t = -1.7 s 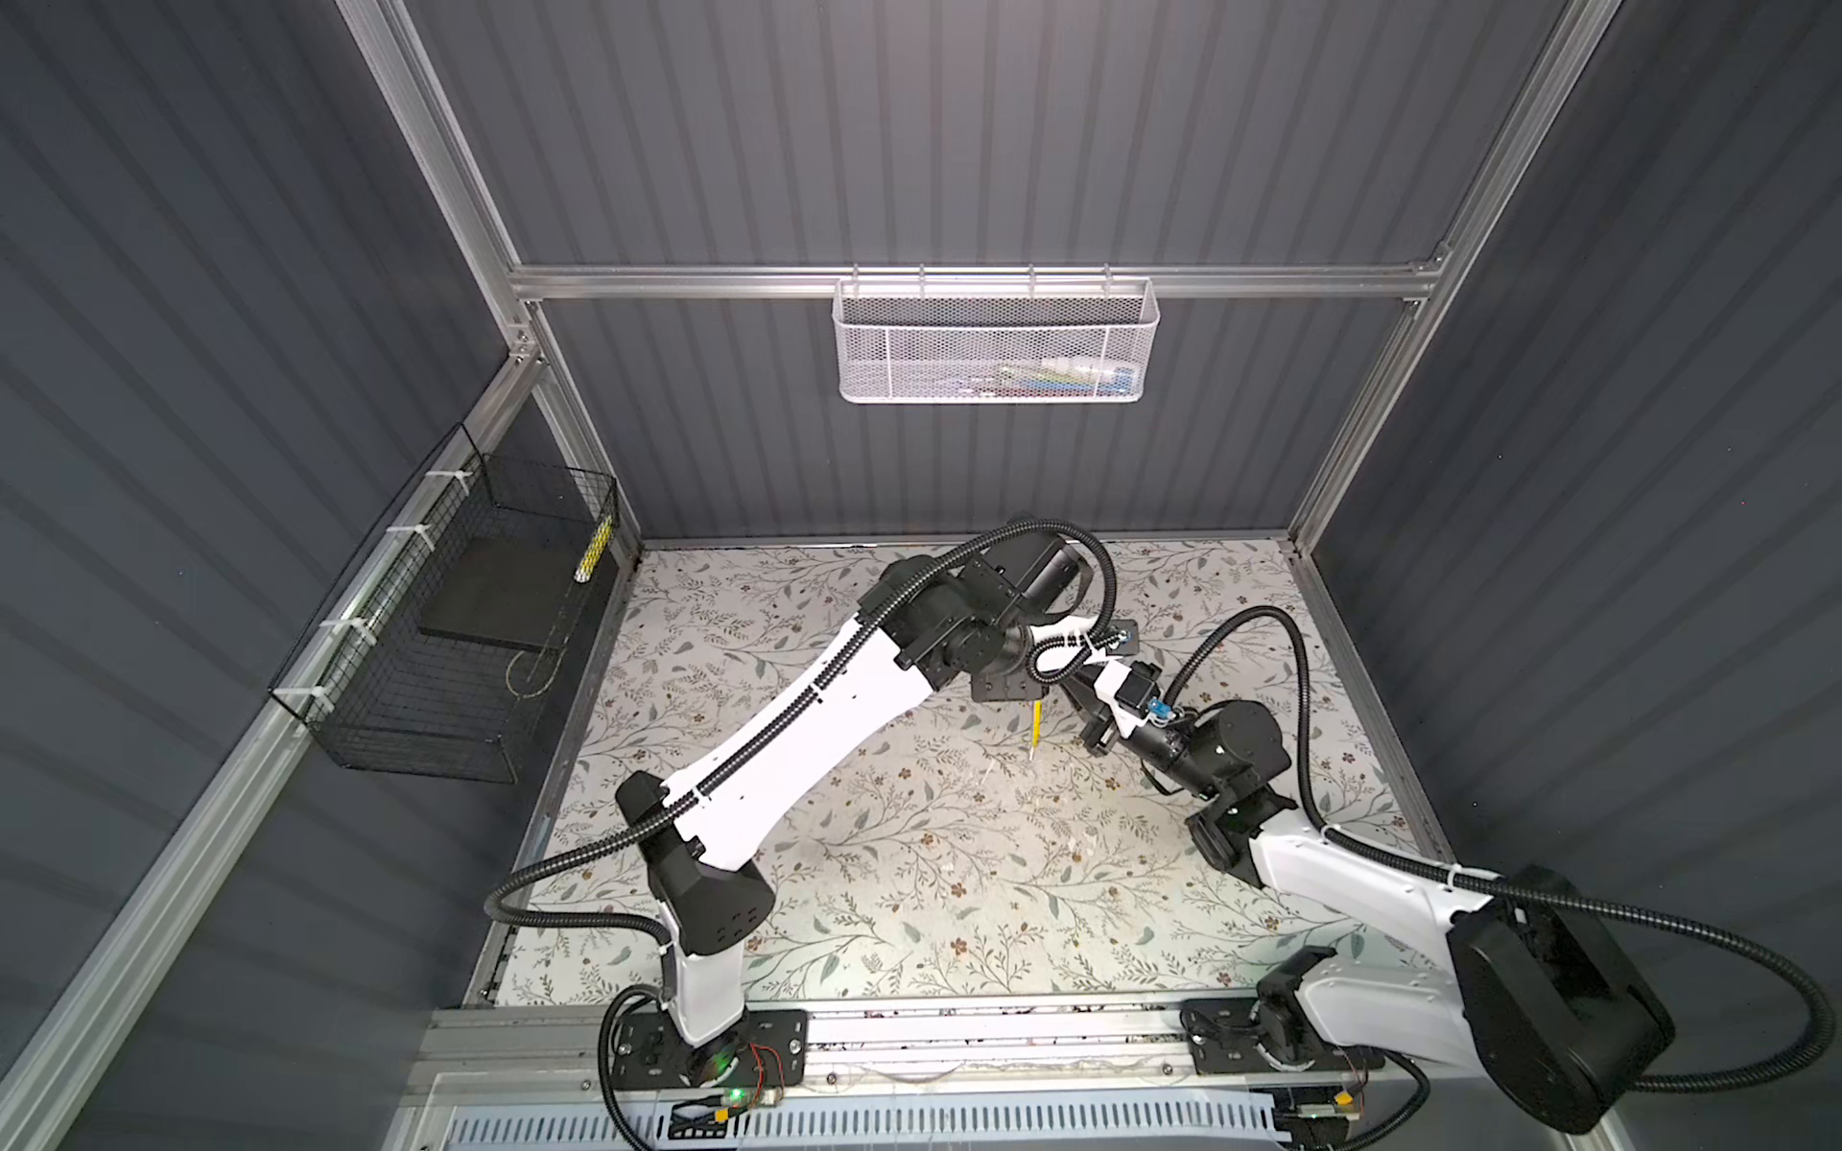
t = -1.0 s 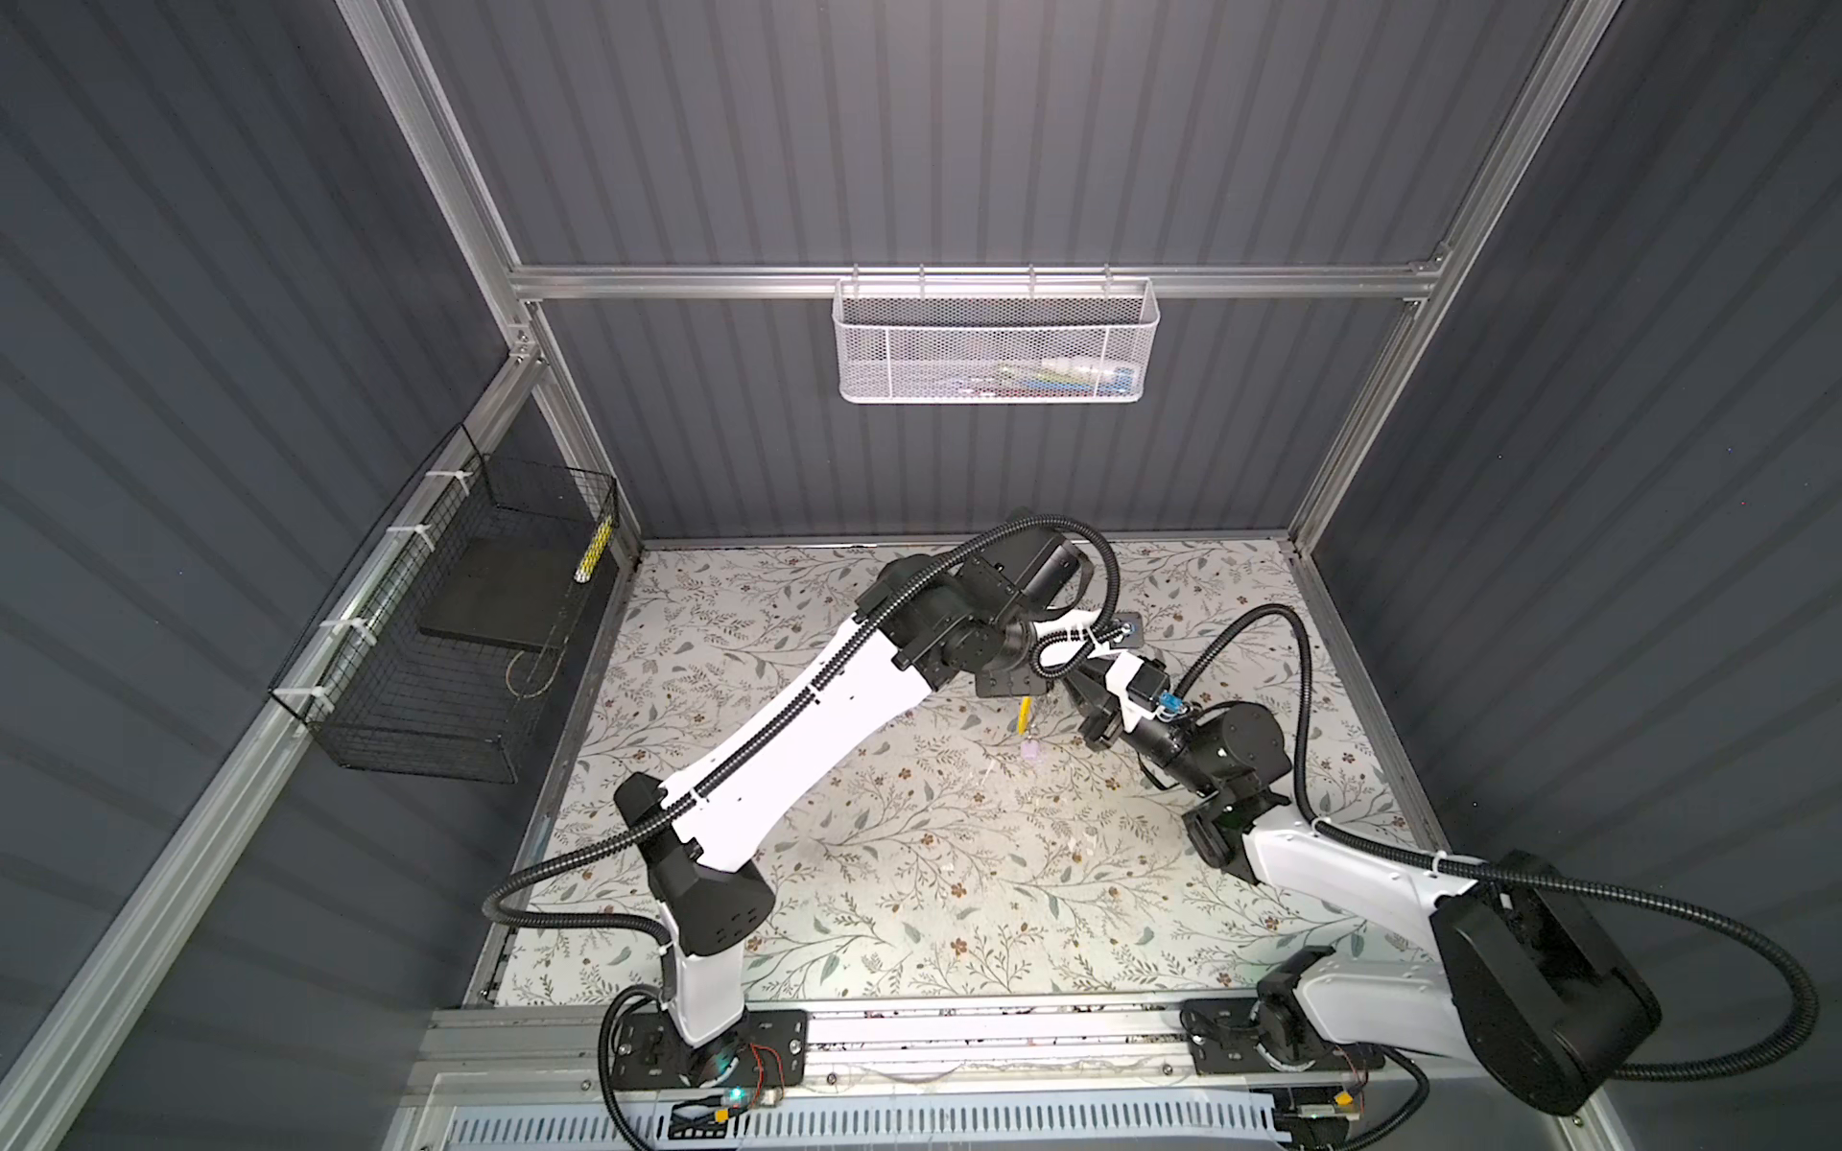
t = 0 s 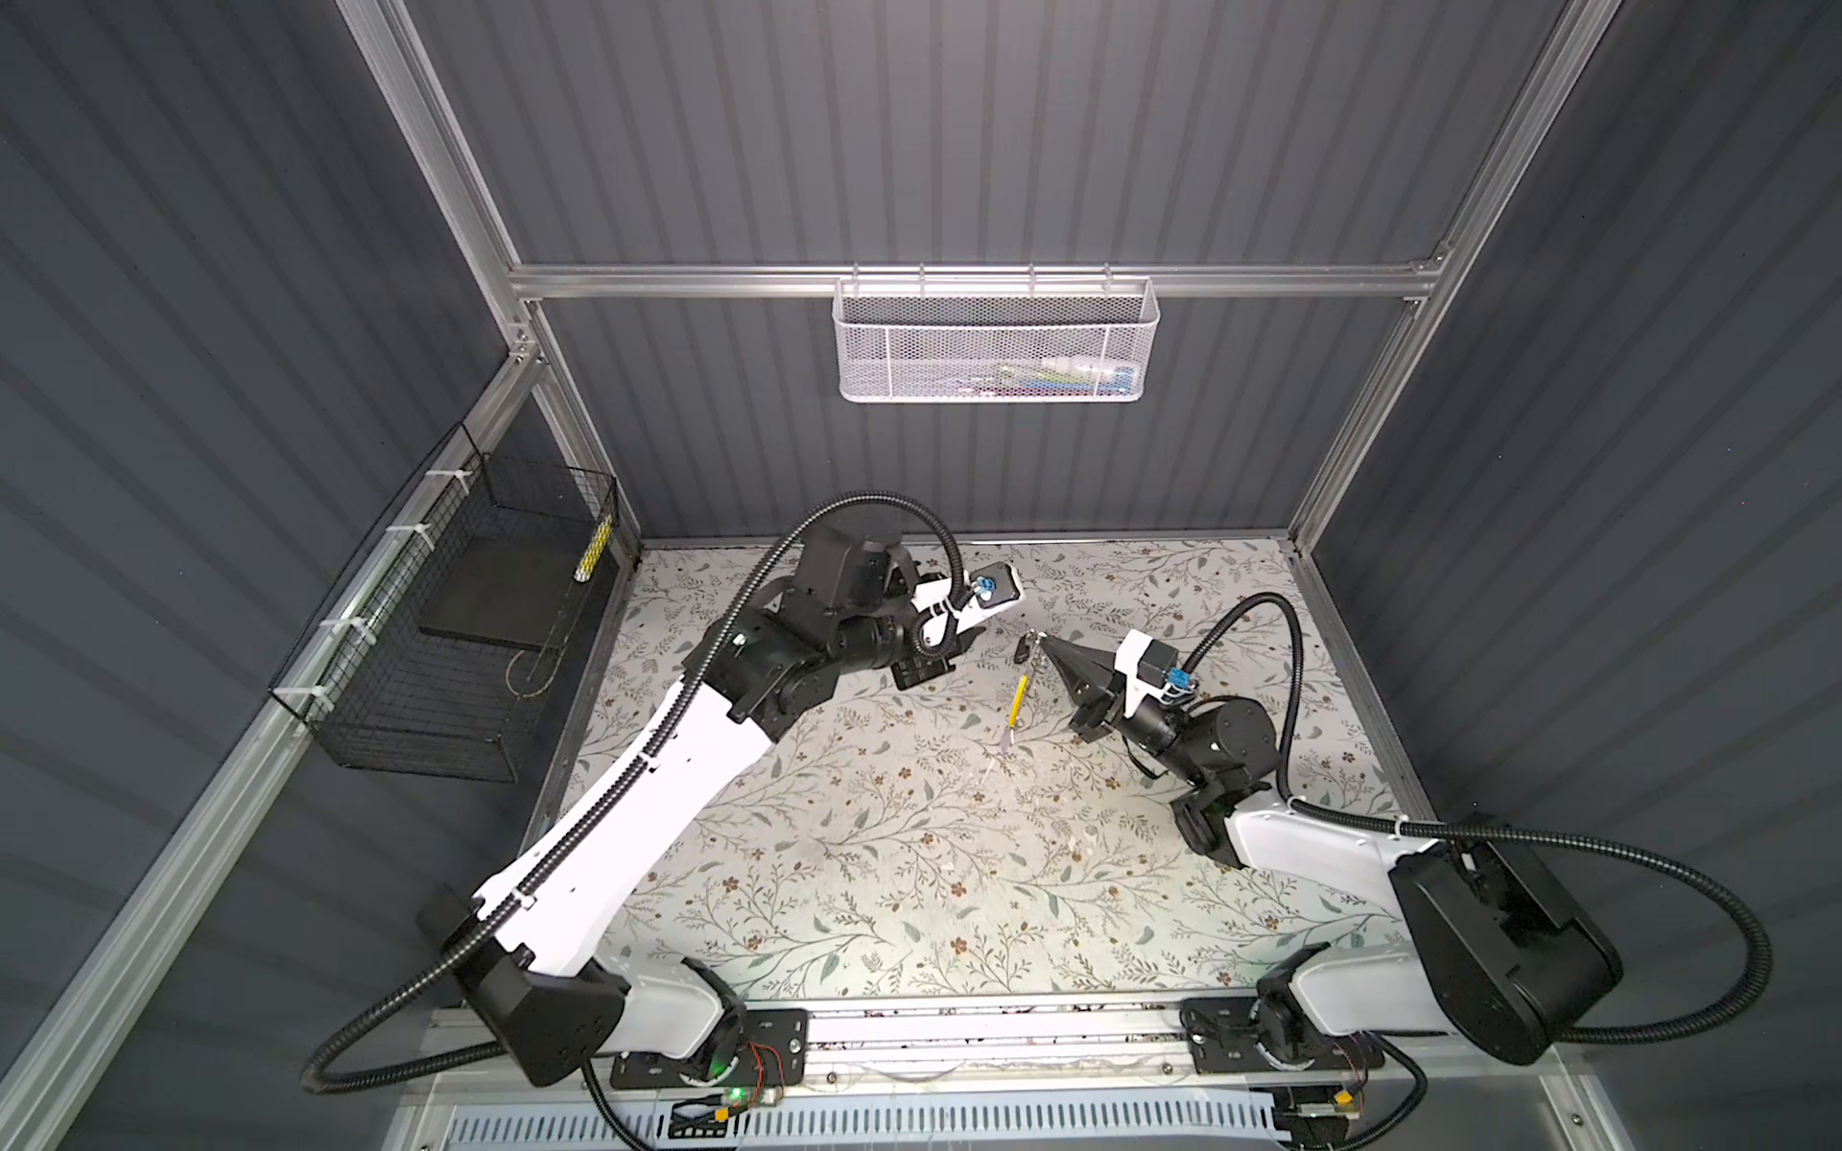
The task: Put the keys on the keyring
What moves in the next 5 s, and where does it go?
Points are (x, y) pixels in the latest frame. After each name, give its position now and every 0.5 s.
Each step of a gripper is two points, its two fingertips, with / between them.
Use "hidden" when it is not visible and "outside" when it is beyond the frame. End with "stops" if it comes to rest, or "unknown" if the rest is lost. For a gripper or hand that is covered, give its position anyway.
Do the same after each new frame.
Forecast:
large metal keyring with yellow sleeve: (1025, 685) (1025, 683) (1025, 680) (1026, 674) (1030, 662) (1037, 660) (1039, 655) (1046, 644) stops
key with pink tag: (1007, 745) (1011, 740) (1014, 734) (1014, 728) (1010, 722) (1016, 720) (1024, 716) (1031, 704) stops
robot's left gripper: (974, 604)/(983, 632) (1004, 611)/(1011, 640) (1018, 612)/(1019, 639) (1016, 624)/(1016, 642) (1019, 596)/(1024, 631) (1028, 592)/(1038, 622) (1040, 612)/(1048, 633) (1043, 600)/(1043, 601) (1054, 600)/(1054, 601) (1053, 596)/(1053, 597) (1038, 587)/(1039, 588)
robot's right gripper: (1043, 642)/(1043, 641) (1039, 629)/(1040, 629) (1034, 633)/(1034, 632) (1044, 621)/(1044, 621) (1053, 608)/(1053, 608) (1055, 606)/(1055, 606) (1057, 604)/(1057, 604) (1063, 596)/(1064, 595) (1076, 578)/(1076, 578) stops

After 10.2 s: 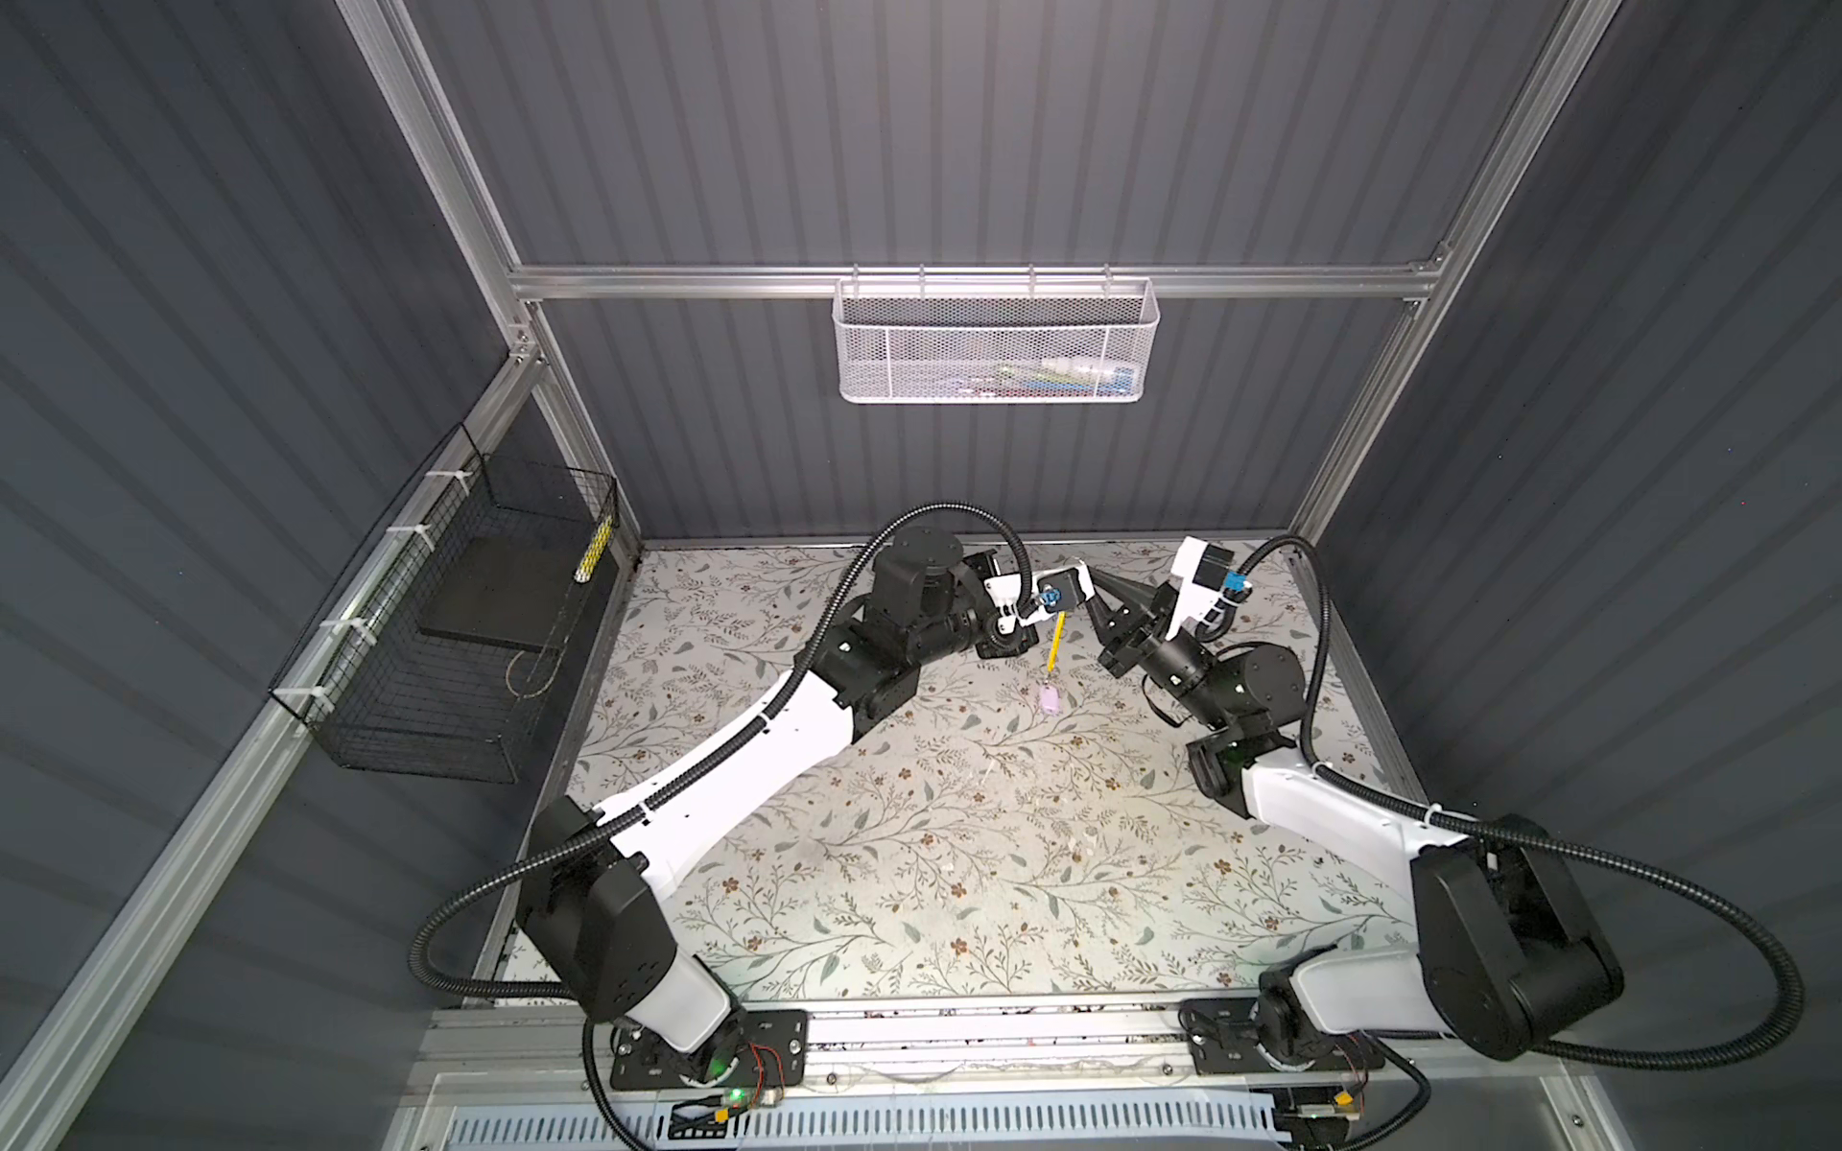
large metal keyring with yellow sleeve: (1059, 630) (1052, 632) (1045, 633) (1059, 628) (1050, 627) (1050, 653) (1066, 684) (1095, 708) (1026, 746) (1007, 751) (1007, 751)
key with pink tag: (1048, 696) (1042, 696) (1036, 696) (1051, 694) (1042, 691) (1039, 714) (1054, 740) (1124, 733) (1081, 729) (1062, 734) (1062, 734)
robot's left gripper: (1052, 577)/(1052, 577) (1053, 579)/(1053, 580) (1058, 576)/(1058, 576) (1060, 569)/(1060, 569) (1059, 575)/(1059, 575) (1037, 595)/(1037, 596) (1053, 646)/(1053, 646) (1047, 677)/(1047, 678) (970, 749)/(970, 749) (927, 756)/(933, 779) (860, 690)/(885, 720)
robot's right gripper: (1076, 571)/(1076, 571) (1072, 574)/(1072, 574) (1070, 571)/(1070, 571) (1078, 569)/(1079, 568) (1076, 572)/(1076, 572) (1063, 600)/(1063, 600) (1105, 636)/(1115, 634) (1154, 627)/(1177, 623) (1139, 655)/(1163, 651) (1135, 664)/(1164, 660) (1154, 663)/(1194, 658)

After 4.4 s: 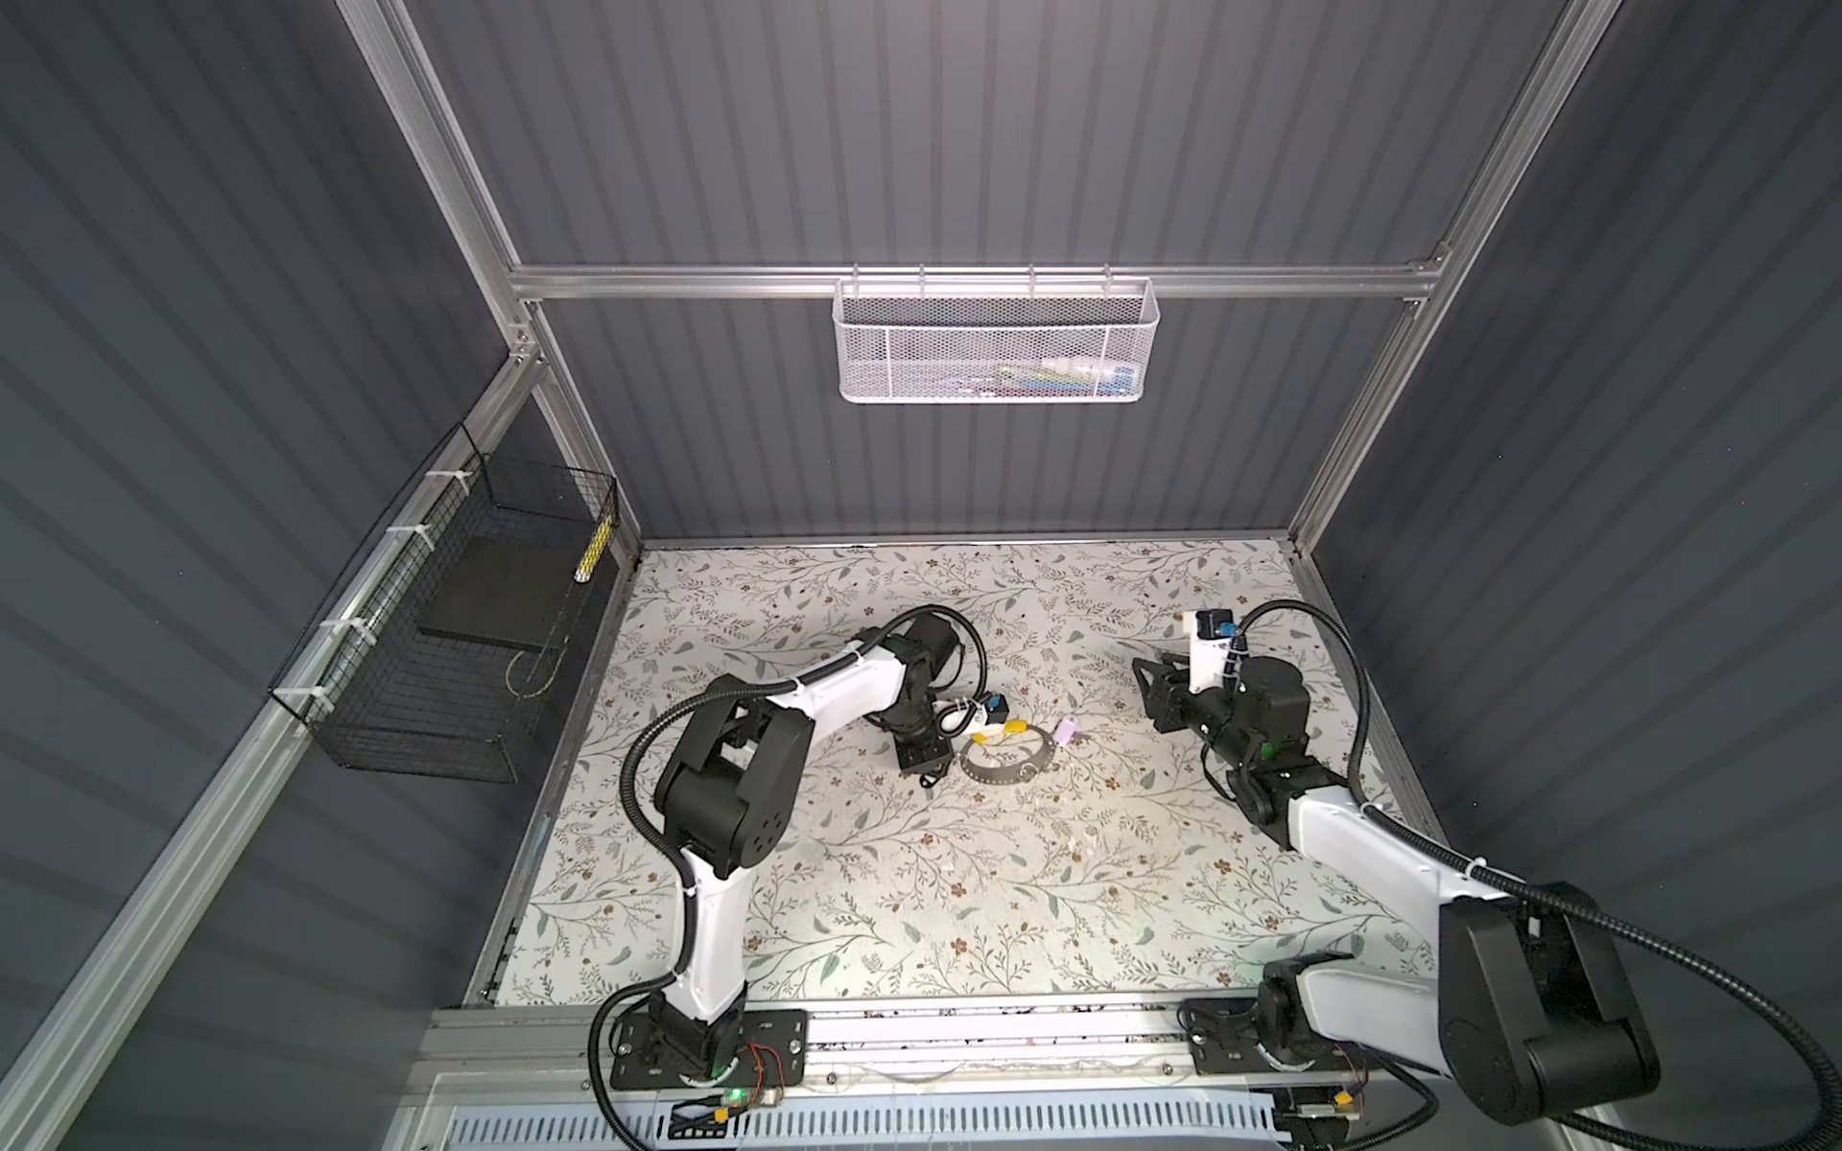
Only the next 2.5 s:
robot's left gripper: (936, 758)/(940, 775) (888, 713)/(905, 742) (741, 703)/(785, 709) (737, 708)/(781, 710) (744, 704)/(790, 707) (745, 693)/(794, 697)
robot's right gripper: (1135, 662)/(1163, 658) (1143, 666)/(1179, 660) (1169, 712)/(1235, 708) (1182, 682)/(1248, 679) stops

